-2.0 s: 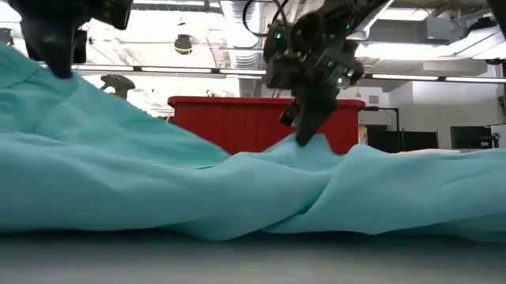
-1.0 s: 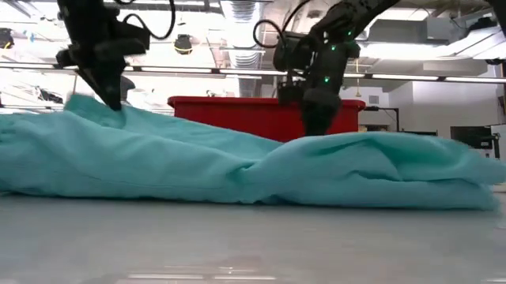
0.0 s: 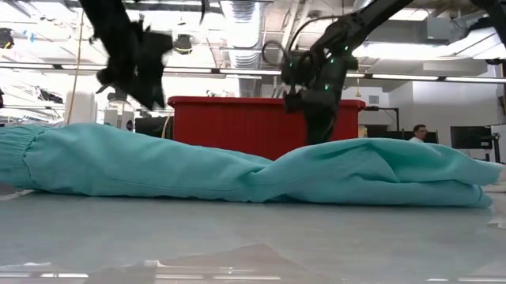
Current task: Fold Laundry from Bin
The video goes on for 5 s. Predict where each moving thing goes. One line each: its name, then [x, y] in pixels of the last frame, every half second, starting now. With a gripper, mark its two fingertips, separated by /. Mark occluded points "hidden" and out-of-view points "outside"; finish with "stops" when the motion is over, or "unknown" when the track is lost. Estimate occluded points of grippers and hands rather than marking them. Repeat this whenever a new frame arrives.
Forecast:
teal shorts: [225, 168] [225, 168] [225, 168] [225, 168] [225, 168] [225, 168] [231, 169] [258, 174] [267, 174] [277, 174] [279, 170]
robot's left gripper: [154, 113]/[164, 110] [113, 81]/[128, 67] [68, 69]/[80, 53] [63, 26]/[54, 3] outside outside outside [16, 57]/[15, 37] [26, 58]/[30, 38] [29, 57]/[33, 36] [39, 51]/[44, 28]
robot's right gripper: [306, 153]/[308, 158] [302, 112]/[303, 120] [312, 106]/[306, 117] [244, 35]/[247, 50] [142, 57]/[164, 69] [31, 85]/[76, 86] [41, 149]/[79, 136] [88, 190]/[113, 174] [126, 251]/[143, 234] [122, 205]/[125, 204] [78, 194]/[84, 195]

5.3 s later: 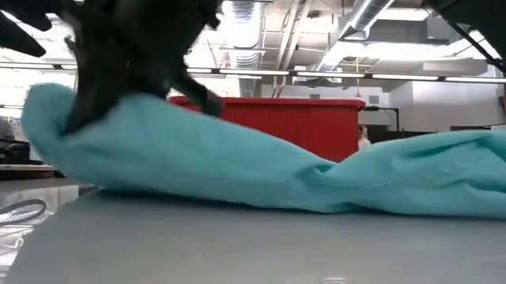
teal shorts: [281, 167] [295, 163] [319, 131] [352, 99] [344, 103] [336, 106] [344, 109] [374, 114] [317, 118] [261, 126] [253, 134]
robot's left gripper: [45, 49]/[50, 26] [69, 13]/outside outside outside outside outside outside [253, 8]/outside [203, 100]/[194, 104] [128, 58]/[124, 55] outside
robot's right gripper: [72, 136]/[78, 138] [89, 90]/[94, 93] outside outside outside outside outside outside outside [1, 71]/[9, 75] outside

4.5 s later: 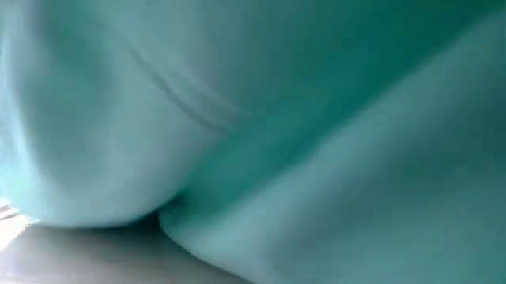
teal shorts: [261, 126] [253, 134] [253, 134] [253, 134] [253, 134] [253, 193] [241, 180] [241, 180] [241, 180] [237, 178] [237, 178]
robot's left gripper: [128, 58]/[124, 55] outside outside [66, 111]/[65, 110] [119, 202]/[119, 202] [106, 179]/[106, 179] [103, 152]/[103, 152] [135, 43]/[135, 43] [134, 115]/[134, 115] [134, 170]/[134, 170] [153, 164]/[153, 164]
robot's right gripper: [1, 71]/[9, 75] outside outside [354, 124]/[354, 124] [387, 150]/[387, 150] [397, 225]/[397, 225] [346, 177]/[347, 176] [269, 68]/[269, 68] [231, 146]/[231, 146] [227, 188]/[227, 188] [249, 141]/[253, 139]

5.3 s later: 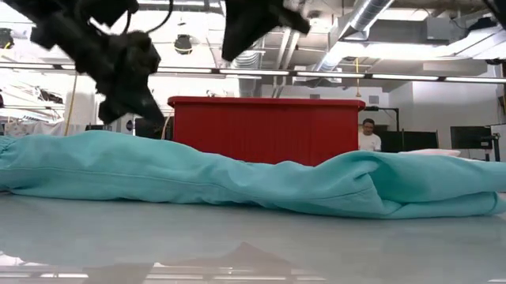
teal shorts: [237, 178] [237, 178] [241, 177] [241, 177] [239, 174] [216, 173] [186, 172] [159, 170] [133, 168] [123, 167] [123, 167]
robot's left gripper: [164, 121]/[164, 121] [162, 54]/[162, 54] [141, 86]/[141, 86] [134, 125]/[134, 125] [100, 191]/[100, 191] [67, 149]/[67, 149] [56, 90]/[56, 90] [58, 45]/[58, 45] [80, 56]/[80, 56] [79, 23]/[79, 23] [114, 20]/[114, 20]
robot's right gripper: [227, 62]/[229, 63] [174, 152]/[174, 152] [327, 167]/[327, 167] [313, 46]/[313, 46] outside [333, 61]/[333, 61] [367, 162]/[367, 162] [248, 185]/[248, 185] [193, 91]/[194, 91] outside outside

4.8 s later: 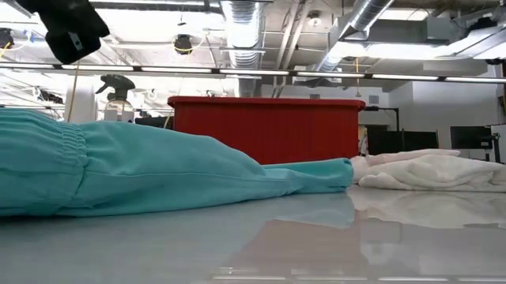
teal shorts: [123, 167] [123, 167] [123, 167] [123, 167] [123, 167] [123, 167] [123, 167] [123, 167] [123, 167] [123, 167] [157, 169]
robot's left gripper: [106, 29]/[106, 29] [143, 15]/[143, 15] [146, 1]/[146, 1] outside outside outside outside outside [143, 23]/[143, 23] [134, 29]/[134, 29] [134, 35]/[134, 35]
robot's right gripper: outside outside outside outside outside outside outside outside outside [85, 120]/[86, 120] [190, 179]/[190, 179]

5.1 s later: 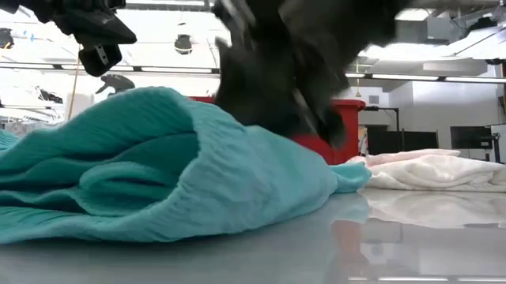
teal shorts: [162, 170] [162, 170] [162, 170] [172, 171] [182, 172] [188, 173] [181, 171] [174, 170] [180, 148] [184, 131] [194, 128]
robot's left gripper: [135, 37]/[135, 37] [98, 2]/outside [131, 79]/[95, 76] [123, 113]/[89, 111] [108, 184]/[71, 192] [111, 210]/[73, 220] [121, 208]/[87, 217] [131, 202]/[99, 210] [123, 205]/[90, 209] [124, 138]/[96, 119] [166, 102]/[161, 100]
robot's right gripper: [192, 155]/[192, 155] outside outside [262, 14]/[239, 49] outside [399, 59]/[294, 61] [402, 151]/[303, 108] [294, 192]/[248, 137] [276, 66]/[274, 66] [300, 64]/[301, 66] [316, 63]/[317, 65]

